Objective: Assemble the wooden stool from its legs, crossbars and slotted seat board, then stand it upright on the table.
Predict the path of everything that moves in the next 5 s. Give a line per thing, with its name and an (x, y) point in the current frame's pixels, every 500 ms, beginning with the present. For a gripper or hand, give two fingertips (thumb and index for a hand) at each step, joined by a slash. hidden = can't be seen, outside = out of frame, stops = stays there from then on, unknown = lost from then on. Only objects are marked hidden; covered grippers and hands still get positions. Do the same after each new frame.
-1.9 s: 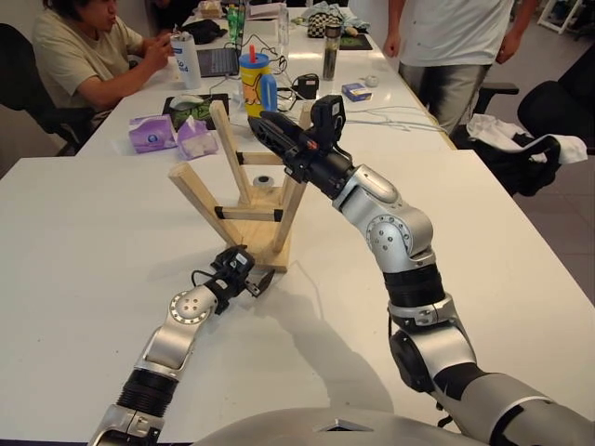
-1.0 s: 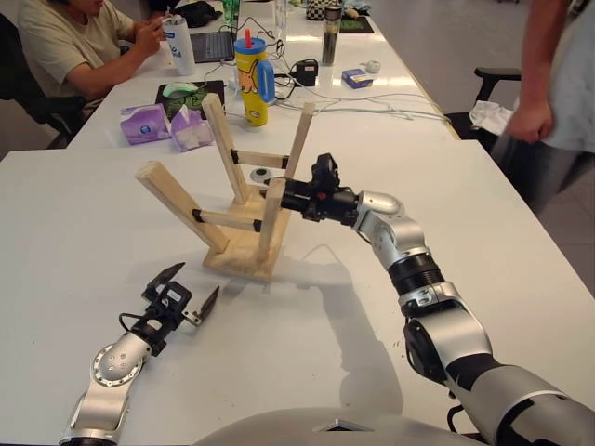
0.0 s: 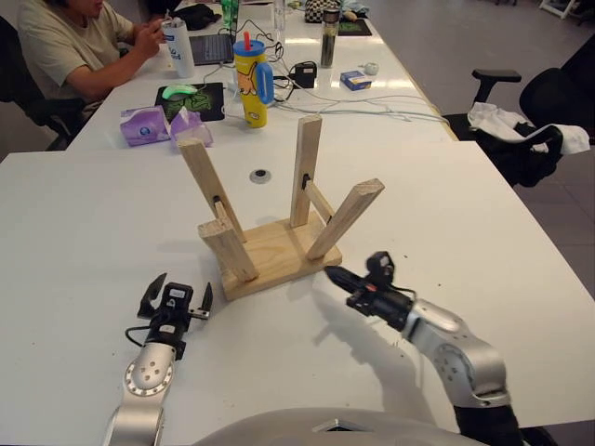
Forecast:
wooden stool: (278, 221) (281, 221) (284, 218) (284, 186) (292, 193) (293, 194) (292, 193) (291, 193) (290, 165) (267, 138) (220, 147)
left gripper: (166, 273)/(209, 282) (184, 267)/(222, 285) (193, 263)/(230, 283) (192, 231)/(232, 253) (200, 207)/(243, 230) (232, 237)/(264, 270) (255, 237)/(277, 264) (262, 240)/(284, 253) (265, 187)/(285, 190) (231, 130)/(242, 119) (172, 152)/(165, 126)
right gripper: (324, 270)/(327, 267) (338, 260)/(341, 256) (345, 255)/(348, 251) (358, 215)/(361, 211) (373, 186)/(376, 182) (383, 199)/(386, 196) (376, 205)/(380, 201) (374, 210)/(378, 207) (376, 219)/(379, 216) (368, 227)/(372, 223) (358, 231)/(361, 227)

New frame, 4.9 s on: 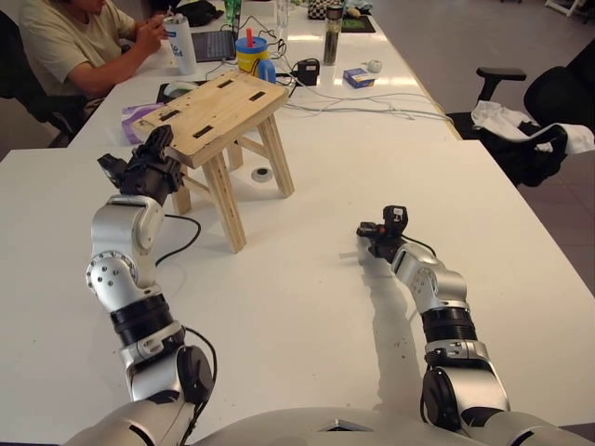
wooden stool: (220, 147) (220, 147) (216, 143) (192, 123) (188, 119) stops
left gripper: (173, 149)/(169, 125) (190, 176)/(182, 151) (245, 222)/(270, 232) (125, 178)/(158, 190) (148, 179)/(189, 181) (179, 170)/(223, 168) (194, 155)/(236, 154) (206, 145)/(245, 146) (207, 138)/(245, 140) (160, 115)/(202, 117) (147, 104)/(190, 106)
right gripper: (358, 230)/(362, 227) (357, 233)/(361, 230) (357, 233)/(361, 229) (347, 232)/(351, 229) (341, 208)/(346, 205) (343, 176)/(348, 173) (355, 162)/(360, 160) (360, 168)/(364, 166) (356, 176)/(361, 174) (340, 177)/(345, 175) (332, 180)/(337, 178)
seated person's right hand: (156, 20)/(165, 16) (155, 21)/(163, 17) (157, 21)/(165, 17) (152, 22)/(161, 18) (157, 21)/(165, 16) (155, 20)/(163, 16) (155, 23)/(163, 20) (156, 25)/(164, 25) (156, 28)/(165, 29) outside outside
seated person's left hand: (153, 19)/(163, 15) (152, 20)/(161, 16) (154, 21)/(163, 16) (150, 21)/(159, 17) (153, 21)/(163, 16) (152, 20)/(161, 16) (152, 21)/(162, 17) (152, 23)/(162, 20) (152, 25)/(162, 23) (155, 38)/(164, 32) (156, 39)/(167, 34)

